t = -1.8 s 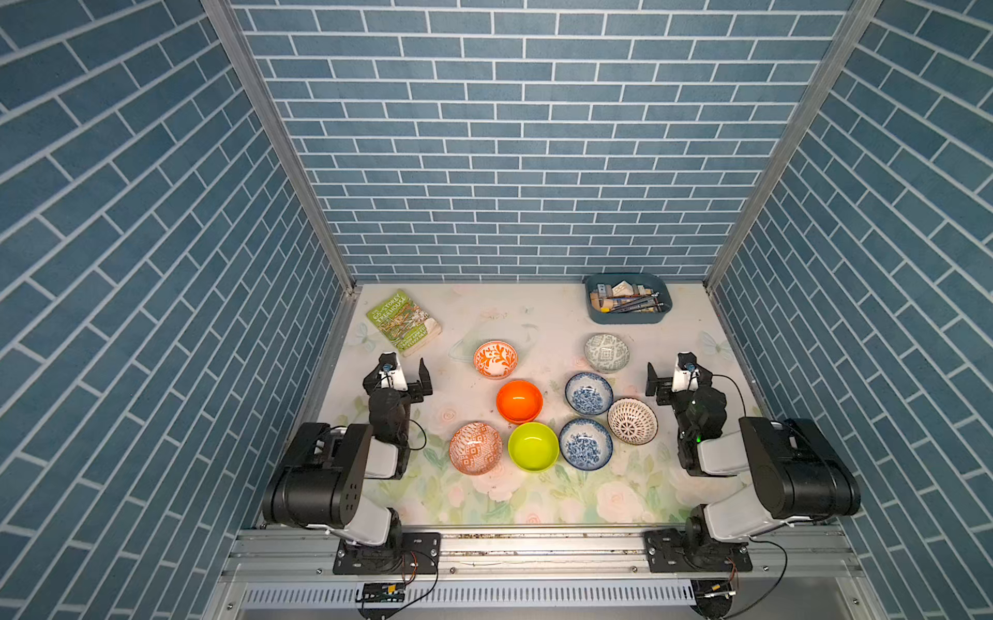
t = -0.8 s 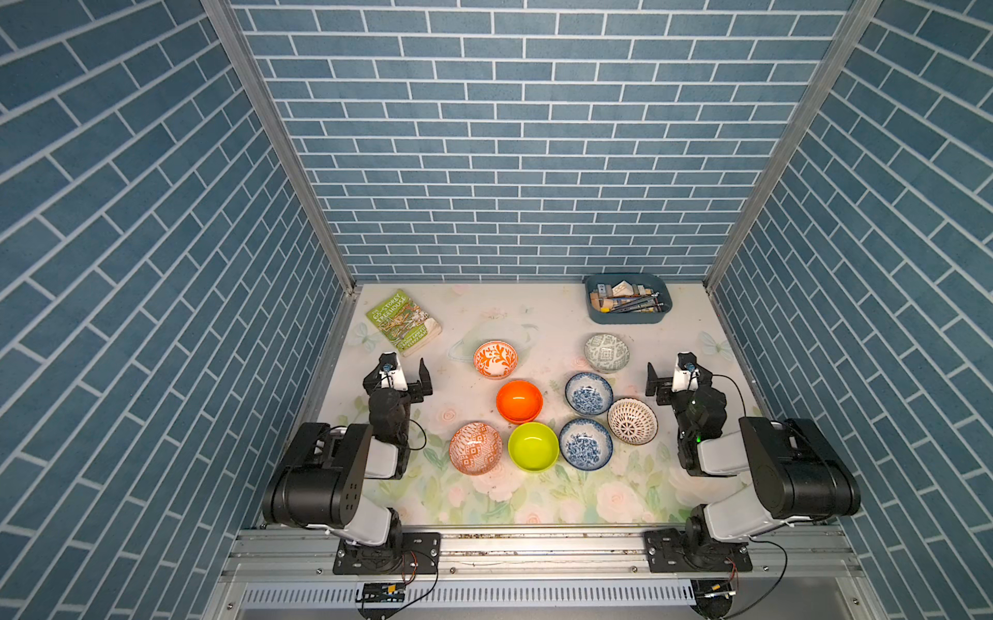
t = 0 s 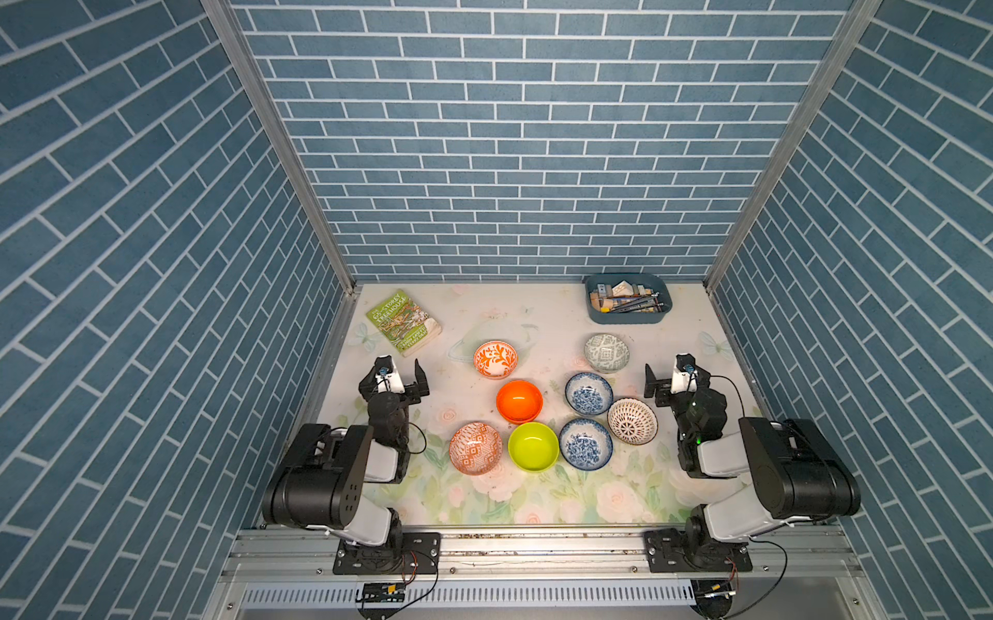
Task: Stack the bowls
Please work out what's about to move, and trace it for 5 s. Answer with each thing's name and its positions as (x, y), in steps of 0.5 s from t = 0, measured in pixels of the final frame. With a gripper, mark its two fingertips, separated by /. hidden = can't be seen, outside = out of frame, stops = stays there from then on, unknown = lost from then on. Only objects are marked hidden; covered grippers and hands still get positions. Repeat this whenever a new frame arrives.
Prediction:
robot's left gripper: (376, 368)/(417, 362) (358, 349)/(399, 333) (346, 365)/(386, 341) (397, 389)/(434, 367) (441, 382)/(478, 366) (434, 360)/(467, 344) (443, 359)/(475, 344) (457, 359)/(483, 349) (474, 360)/(484, 357) stops
robot's right gripper: (648, 366)/(687, 362) (655, 354)/(697, 350) (683, 328)/(721, 344) (604, 365)/(636, 374) (581, 386)/(614, 390) (575, 382)/(608, 386) (573, 379)/(606, 383) stops

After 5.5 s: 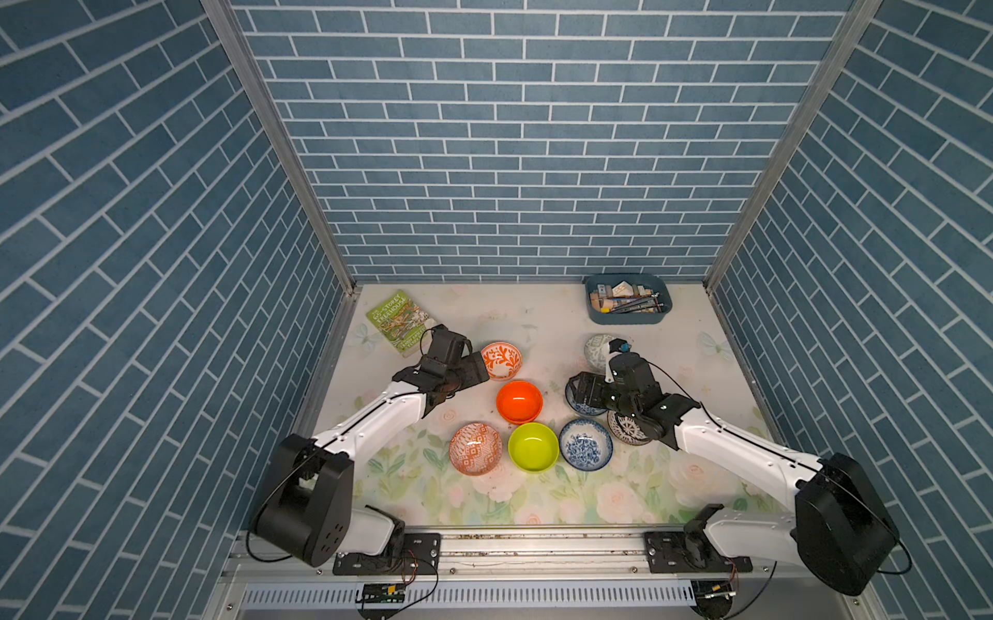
red geometric patterned bowl: (475, 448) (475, 448) (475, 448) (475, 446) (472, 431) (484, 359) (495, 348) (499, 353) stops
robot's left gripper: (452, 377)/(484, 365) (430, 428)/(462, 414) (443, 450)/(468, 440) (451, 456)/(459, 453) (449, 438)/(452, 437) (457, 362)/(461, 360) (483, 346)/(486, 345) (478, 366)/(481, 364) (481, 363)/(484, 361) stops

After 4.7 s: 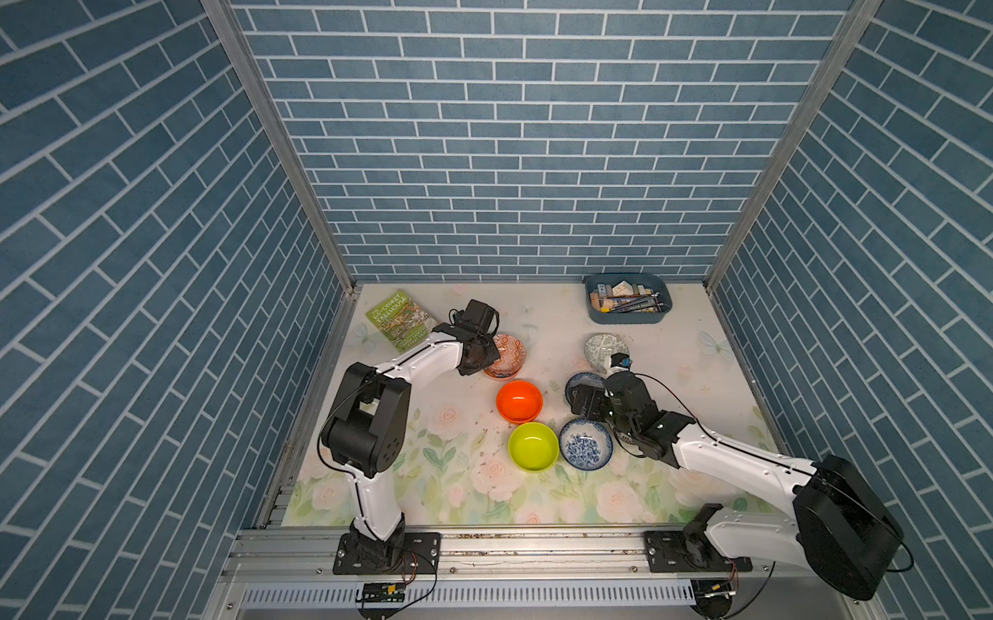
blue floral bowl: (588, 394) (588, 394) (588, 394) (588, 394) (588, 394) (588, 394) (588, 394) (588, 394) (588, 394) (579, 390) (569, 378)
robot's left gripper: (482, 361)/(487, 358) (477, 363)/(493, 355) (471, 361)/(491, 351) (476, 365)/(481, 362) (479, 363)/(481, 362) (474, 369)/(486, 362) (450, 370)/(482, 352) (442, 401)/(474, 382) (448, 394)/(479, 376) stops
robot's right gripper: (569, 391)/(603, 397) (569, 390)/(603, 396) (569, 390)/(603, 396) (569, 390)/(603, 396) (569, 390)/(603, 396) (569, 390)/(603, 396) (588, 367)/(614, 377) (597, 383)/(618, 386) (601, 387)/(615, 389) (598, 389)/(601, 389) (587, 379)/(589, 379)

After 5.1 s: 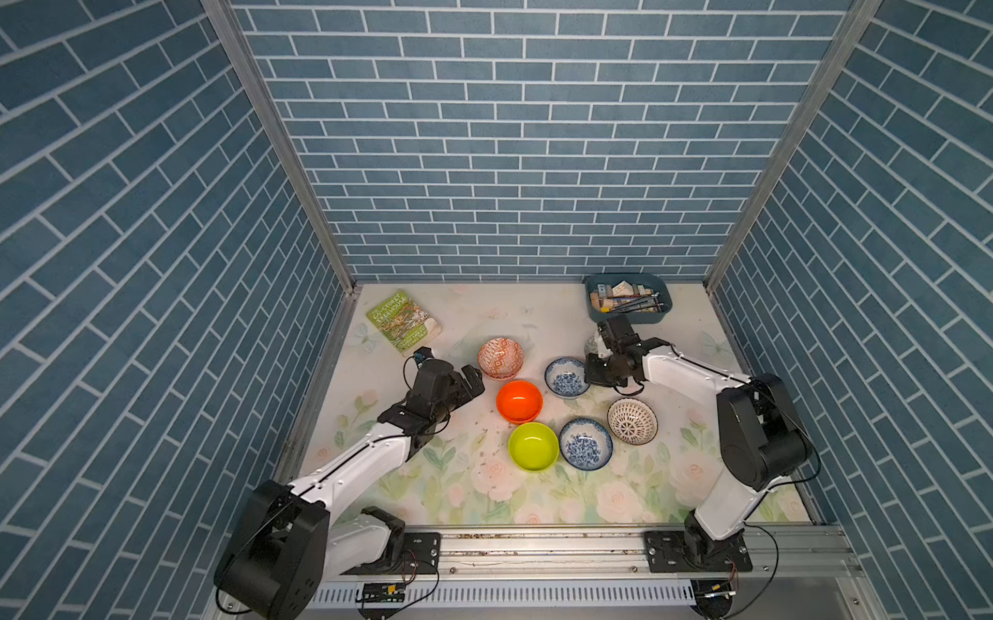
blue floral bowl: (568, 377) (558, 366) (550, 361) stops
blue floral bowl: (585, 445) (585, 445) (585, 445) (585, 445) (585, 445) (585, 445) (585, 445) (585, 445) (582, 443) (580, 437) (569, 393)
robot's right gripper: (586, 377)/(588, 377) (574, 361)/(576, 361) (567, 361)/(569, 362) (561, 360)/(571, 362) (569, 350)/(588, 355) (598, 404)/(618, 409) (606, 442)/(622, 446) (600, 445)/(614, 448) (602, 449)/(607, 450) (604, 444)/(607, 445) (595, 391)/(597, 392)

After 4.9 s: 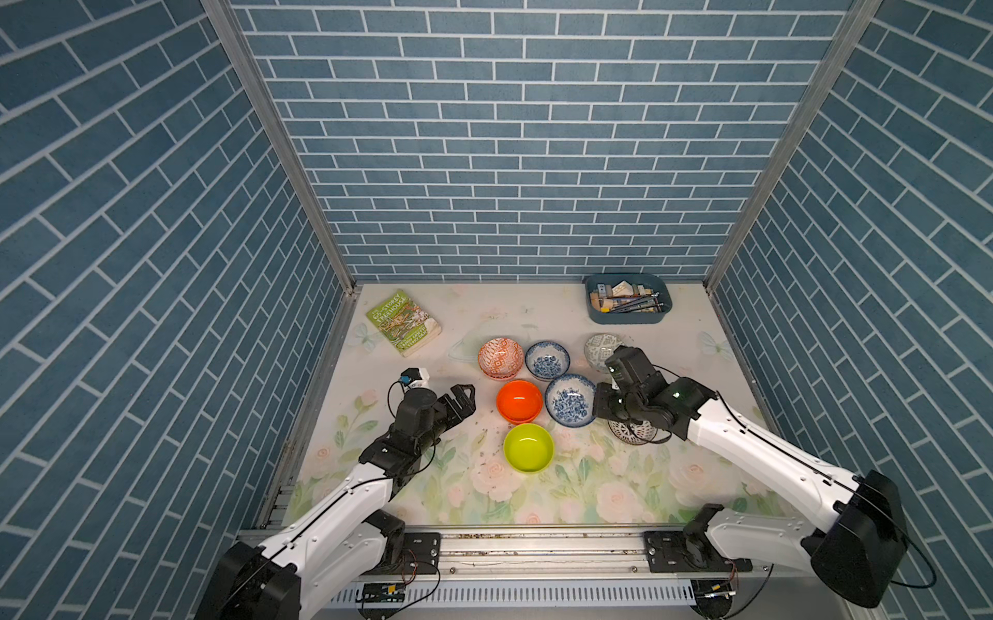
blue floral bowl: (571, 401) (560, 361) (548, 357) stops
robot's right gripper: (596, 403)/(598, 403) (581, 364)/(583, 365) (569, 359)/(571, 360) (567, 359)/(568, 359) (565, 356)/(567, 356) (565, 358)/(567, 359) (565, 359)/(568, 360) (561, 357)/(571, 360) (579, 337)/(597, 343) (636, 341)/(652, 349) (630, 351)/(641, 357)

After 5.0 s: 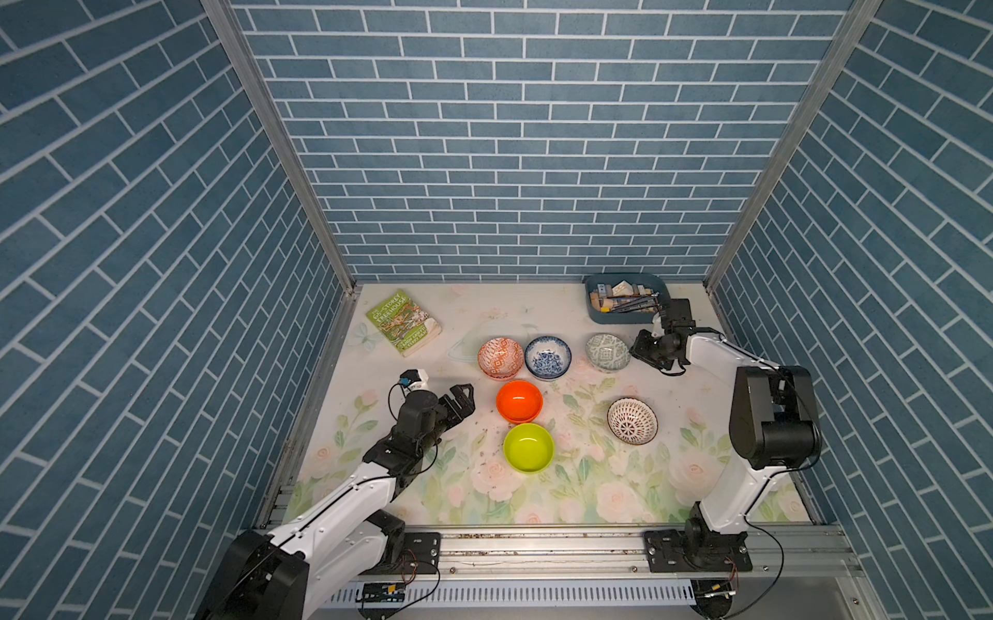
white and brown lattice bowl: (631, 420) (631, 420) (631, 420) (631, 420) (631, 420) (631, 420) (631, 420) (631, 420) (627, 417) (624, 388) (614, 353)
robot's right gripper: (629, 351)/(641, 356) (622, 350)/(633, 355) (624, 353)/(626, 354) (618, 355)/(619, 355) (613, 362)/(614, 362) (611, 367)/(627, 372) (635, 400)/(657, 407) (641, 420)/(656, 425) (645, 426)/(647, 427) (642, 395)/(644, 396) (633, 358)/(635, 359)

